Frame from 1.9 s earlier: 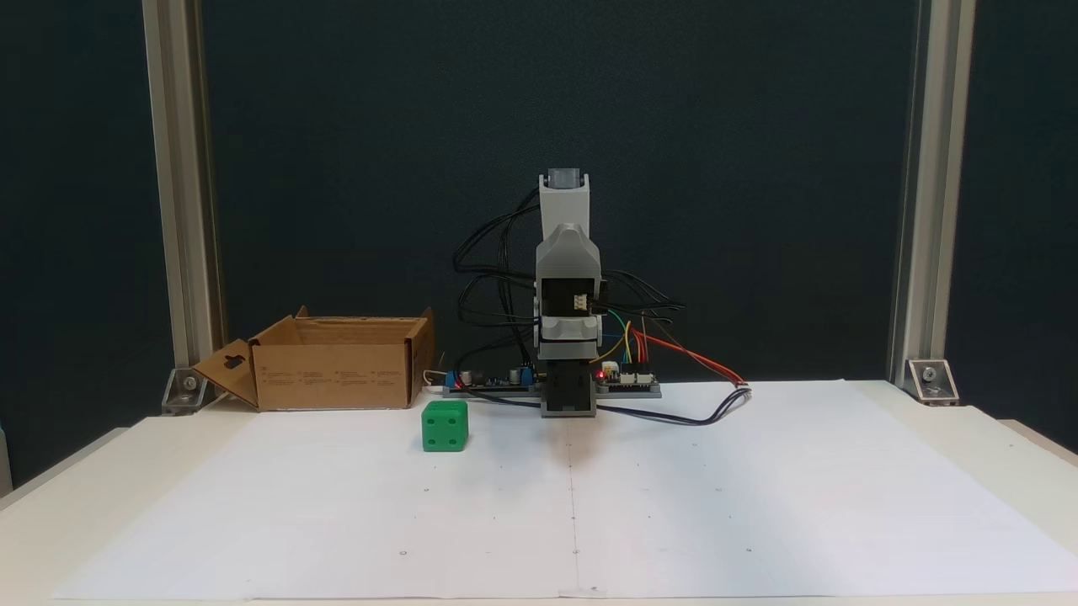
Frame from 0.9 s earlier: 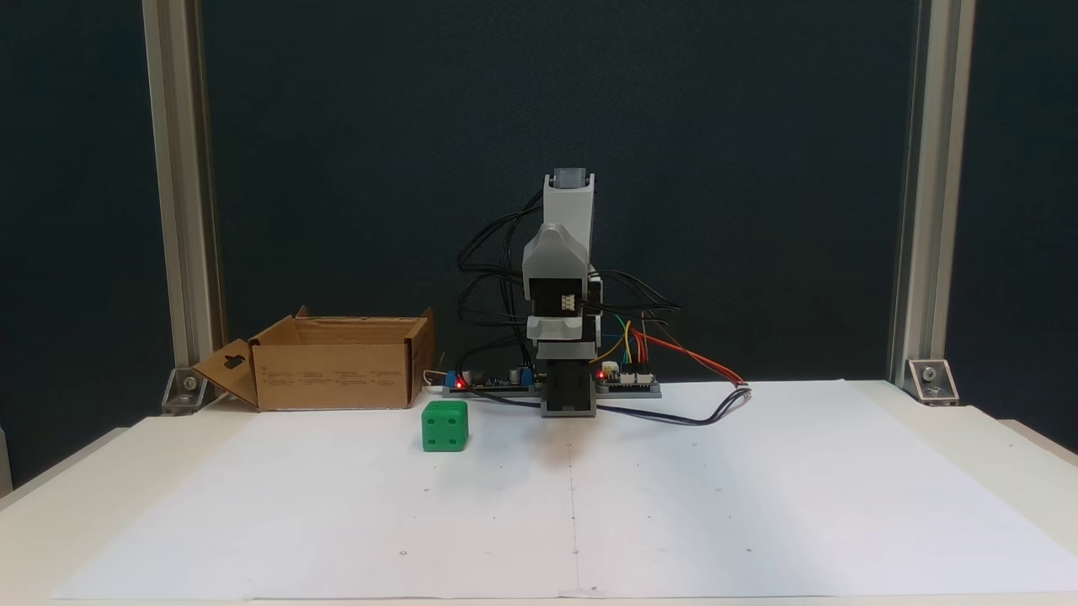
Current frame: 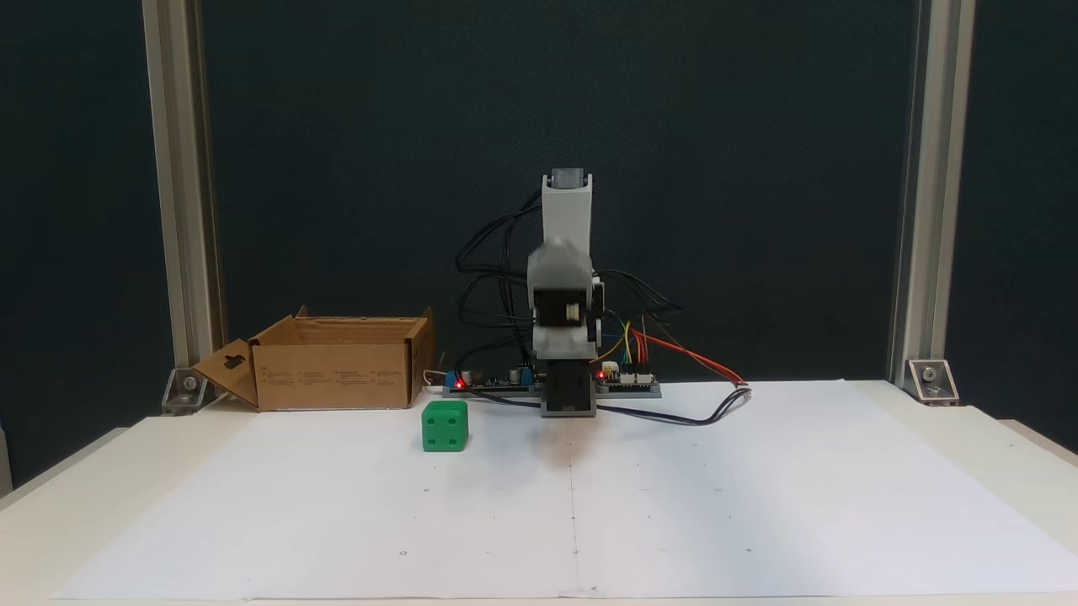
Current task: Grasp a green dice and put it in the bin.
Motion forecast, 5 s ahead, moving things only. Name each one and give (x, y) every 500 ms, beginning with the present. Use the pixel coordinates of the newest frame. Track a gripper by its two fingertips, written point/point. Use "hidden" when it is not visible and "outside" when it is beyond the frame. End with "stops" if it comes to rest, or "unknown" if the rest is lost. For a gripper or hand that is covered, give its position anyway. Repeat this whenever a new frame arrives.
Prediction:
grey robot gripper: (556, 241)/(559, 347) (521, 252)/(539, 347) (494, 293)/(531, 343) (486, 325)/(532, 323) (463, 304)/(500, 301) (432, 310)/(469, 313) (428, 332)/(462, 333) (431, 356)/(459, 353) (435, 376)/(459, 370) (439, 389)/(461, 381) (443, 399)/(461, 389)

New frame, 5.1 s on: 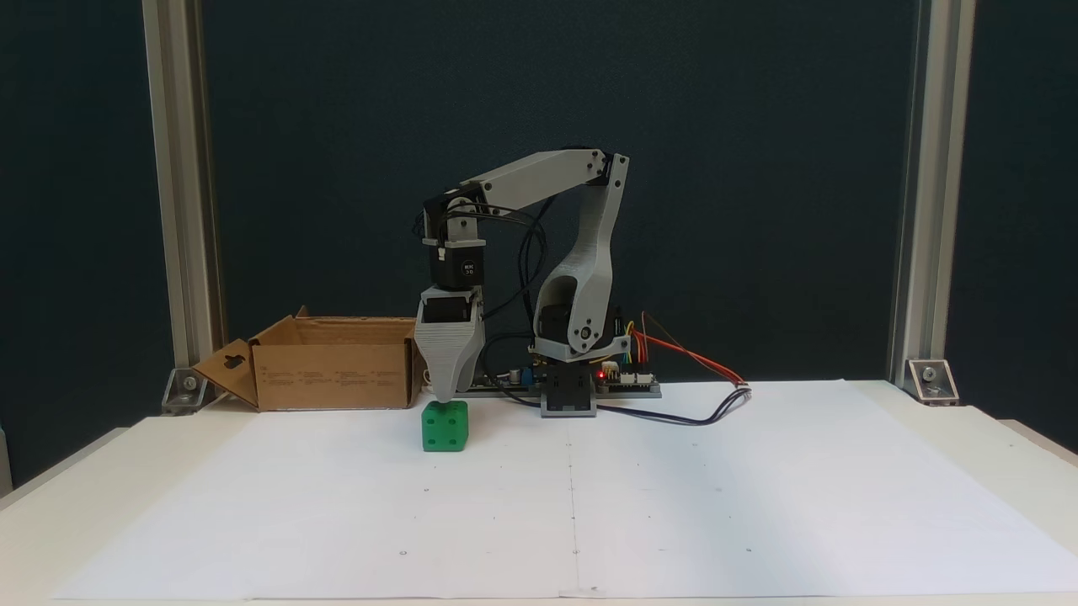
green dice: (445, 426) (445, 426) (445, 426) (445, 426) (445, 426) (445, 426) (445, 426) (445, 426) (445, 426) (445, 426) (435, 344)
grey robot gripper: (443, 401)/(461, 391) (444, 406)/(461, 393) (442, 414)/(461, 400) (440, 423)/(459, 407) (437, 431)/(458, 414) (435, 436)/(457, 419) (433, 441)/(455, 423) (431, 446)/(453, 428) (431, 449)/(451, 431) (431, 448)/(451, 431) (414, 360)/(448, 354)

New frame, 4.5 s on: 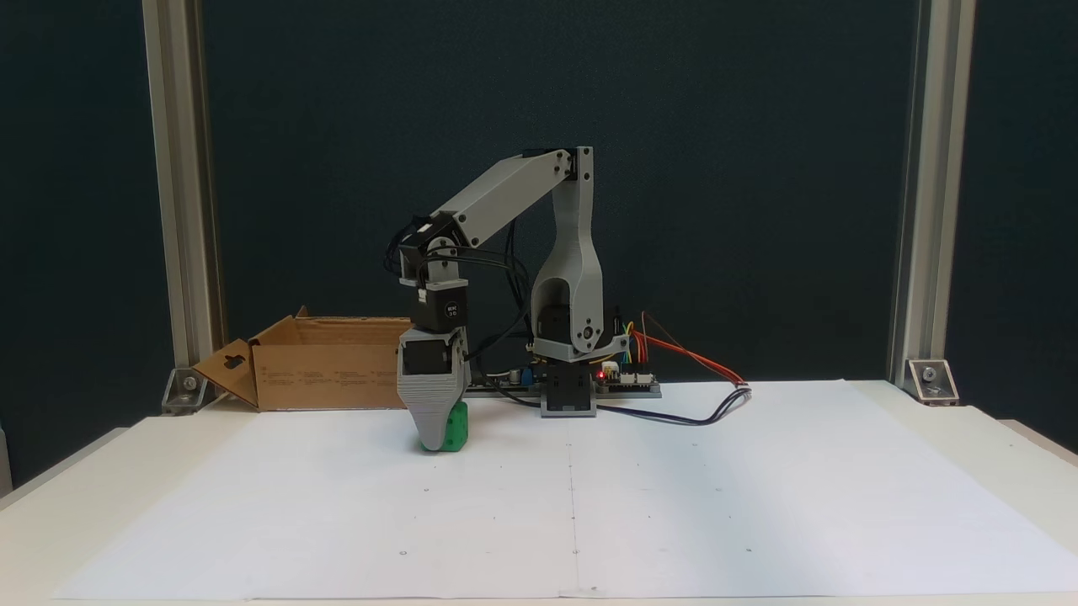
green dice: (445, 426) (435, 344) (424, 263) (341, 264) (312, 273) hidden hidden hidden hidden hidden hidden
grey robot gripper: (431, 448)/(451, 431) (414, 360)/(448, 354) (396, 273)/(445, 278) (316, 262)/(364, 280) (285, 273)/(336, 298) (276, 291)/(338, 316) (271, 244)/(326, 295) (309, 151)/(352, 247) (517, 169)/(523, 278) (553, 271)/(553, 377) (563, 304)/(560, 408)

